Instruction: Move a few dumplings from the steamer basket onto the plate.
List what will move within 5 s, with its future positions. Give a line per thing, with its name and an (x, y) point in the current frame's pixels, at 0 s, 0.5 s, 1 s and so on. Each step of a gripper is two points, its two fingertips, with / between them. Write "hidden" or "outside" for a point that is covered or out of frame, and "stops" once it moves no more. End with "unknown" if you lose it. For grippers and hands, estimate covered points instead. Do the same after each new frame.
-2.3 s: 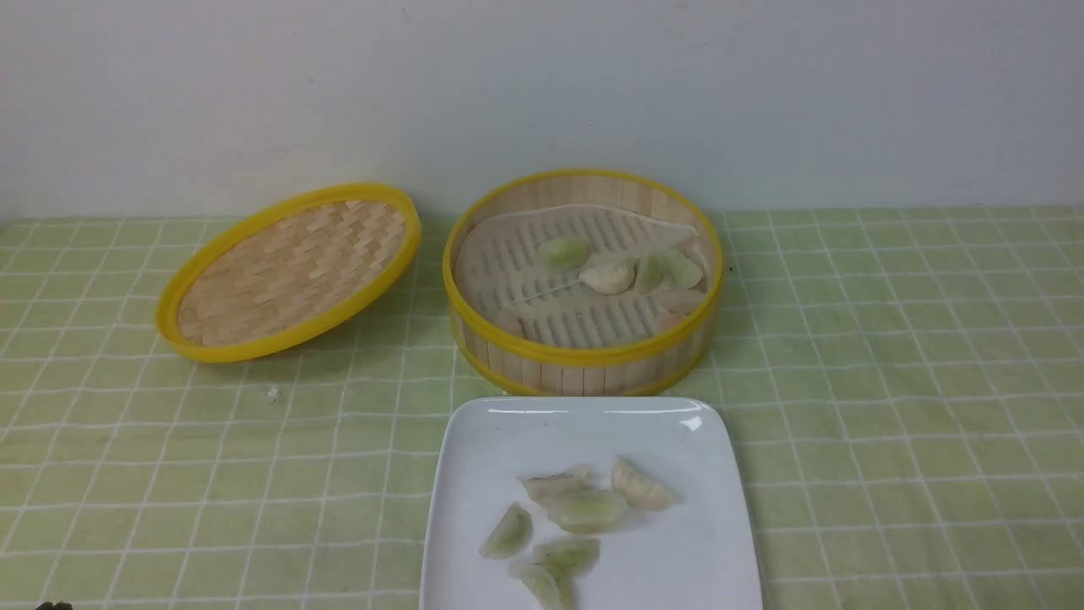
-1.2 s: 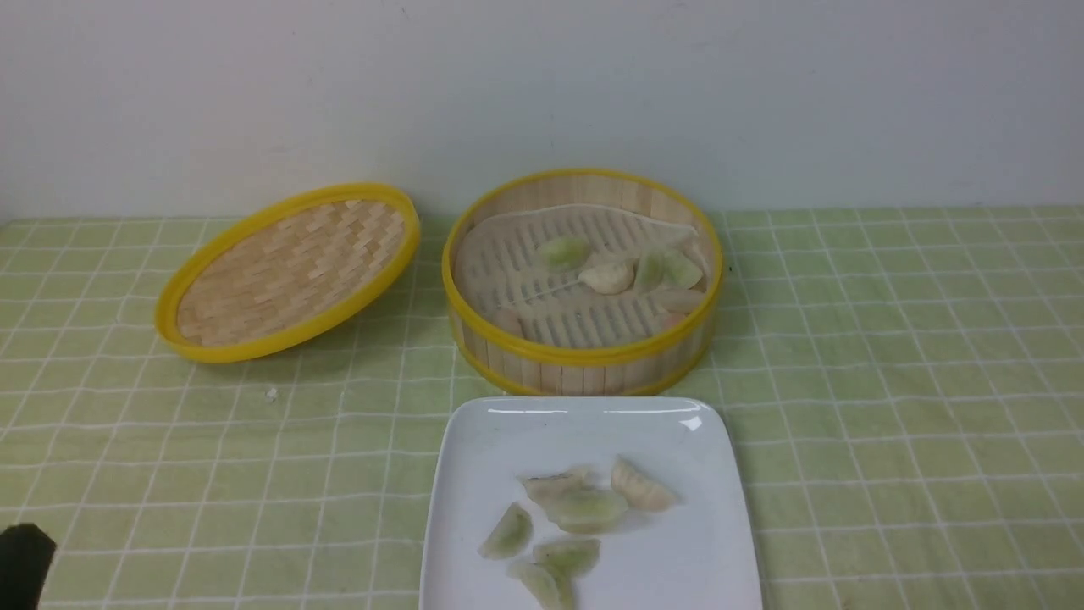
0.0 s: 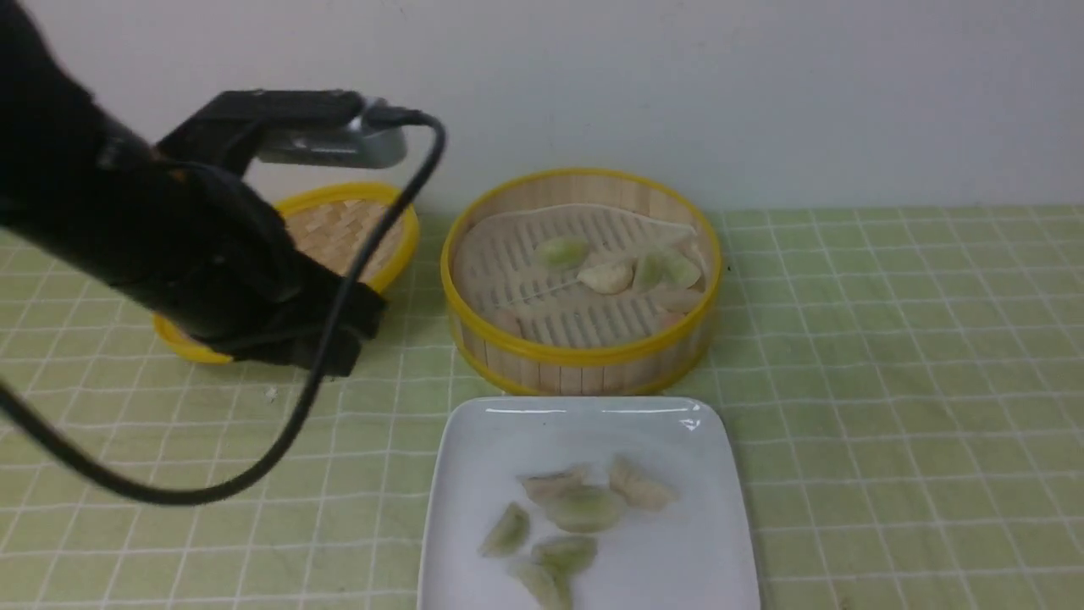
pale pink dumpling: (505, 322) (505, 322) (506, 323) (516, 343) (540, 390) (564, 438) (547, 427) (532, 432) (520, 437) stops
robot's left gripper: (339, 364)/(339, 364) (465, 254)/(481, 258) (489, 300)/(539, 312) (501, 328)/(514, 330) (512, 201)/(523, 203) (569, 378)/(581, 383) (587, 393)/(611, 406) (489, 330)/(494, 333) (305, 319)/(305, 319) (162, 377)/(162, 377) (157, 386)/(157, 386)
robot's right gripper: outside (1047, 397)/(1047, 397) (1046, 390)/(1047, 390) (1051, 390)/(1051, 390) (1051, 390)/(1051, 390) (1051, 389)/(1051, 389) (1051, 375)/(1051, 375) (884, 158)/(884, 158) (678, 201)/(680, 200) (652, 249)/(678, 229) (661, 269)/(680, 255)

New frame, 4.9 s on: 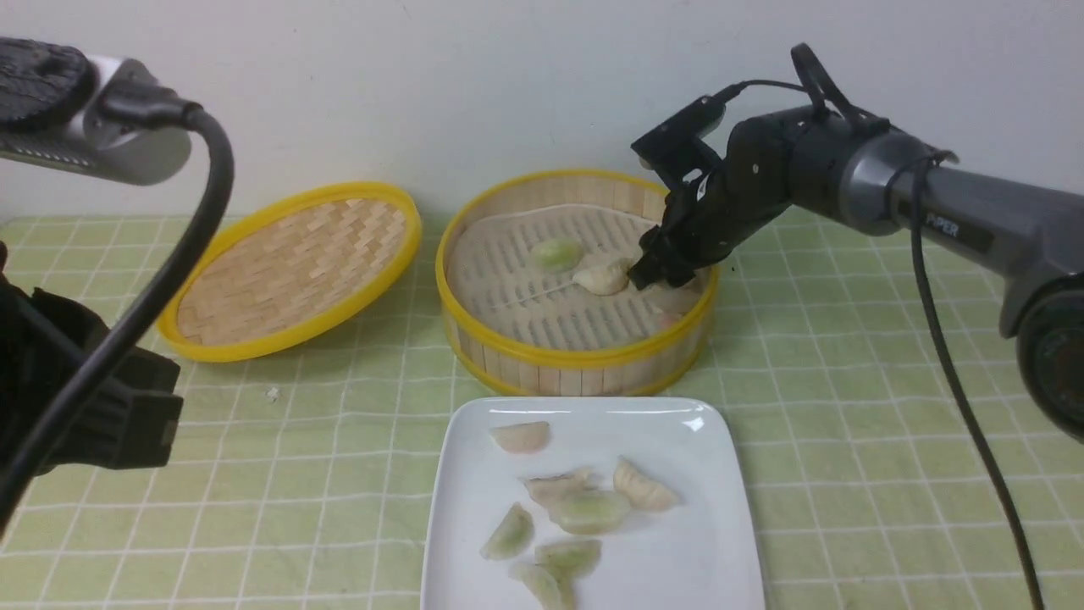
green dumpling: hidden (686, 205) (705, 227) (672, 559) (708, 549) stops
pink dumpling: (674, 302) (674, 302) (674, 302) (674, 302) (674, 302) (674, 302) (669, 243) (662, 196) (662, 520) (616, 564) (609, 575)
robot's left gripper: (157, 386)/(157, 386) (157, 386)/(157, 386) (159, 384)/(159, 384) (172, 361)/(172, 361) (172, 361)/(172, 361) (149, 399)/(149, 399) (146, 403)/(146, 403) (147, 403)/(147, 403) (146, 403)/(146, 403) (148, 404)/(148, 404) (152, 394)/(152, 394)
robot's right gripper: (656, 270)/(682, 251) (682, 188)/(688, 184) (696, 204)/(705, 200) (665, 532)/(676, 523) (624, 292)/(682, 262) (634, 280)/(679, 254) (659, 312)/(680, 298) (629, 159)/(647, 152) (624, 500)/(643, 487) (595, 509)/(646, 476) (865, 203)/(866, 203)

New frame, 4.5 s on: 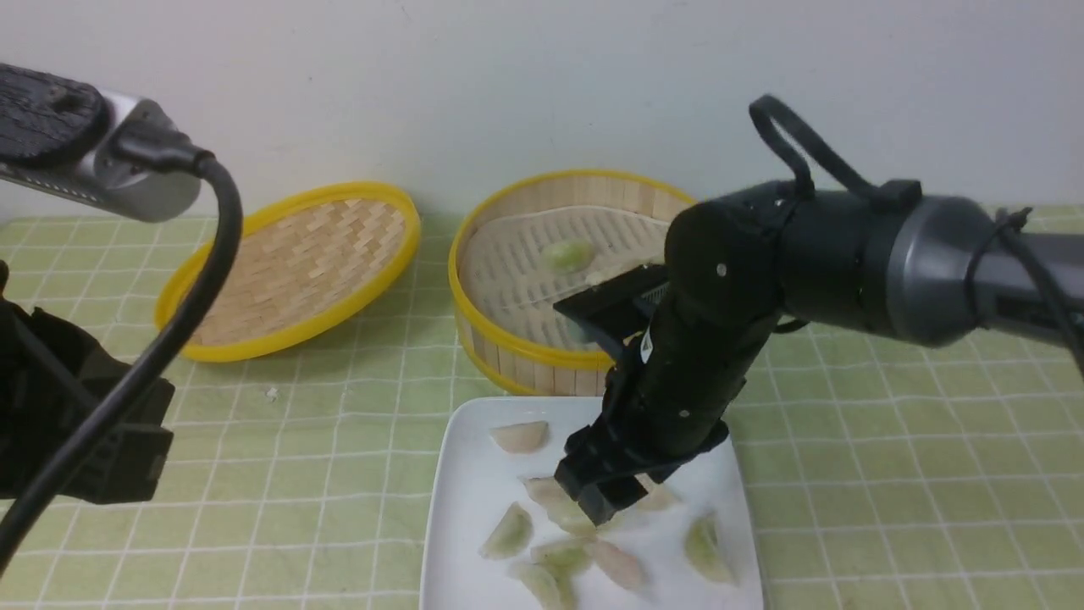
pink dumpling: (616, 564) (609, 575) (602, 585) stops
robot's left gripper: (148, 404)/(148, 404) (152, 394)/(152, 394) (189, 332)/(189, 332) (94, 341)/(94, 341) (49, 473)/(49, 473) (46, 492)/(46, 492) (13, 559)/(13, 559) outside stops
robot's right gripper: (595, 509)/(646, 476) (865, 203)/(866, 203) outside outside outside outside outside outside outside outside outside

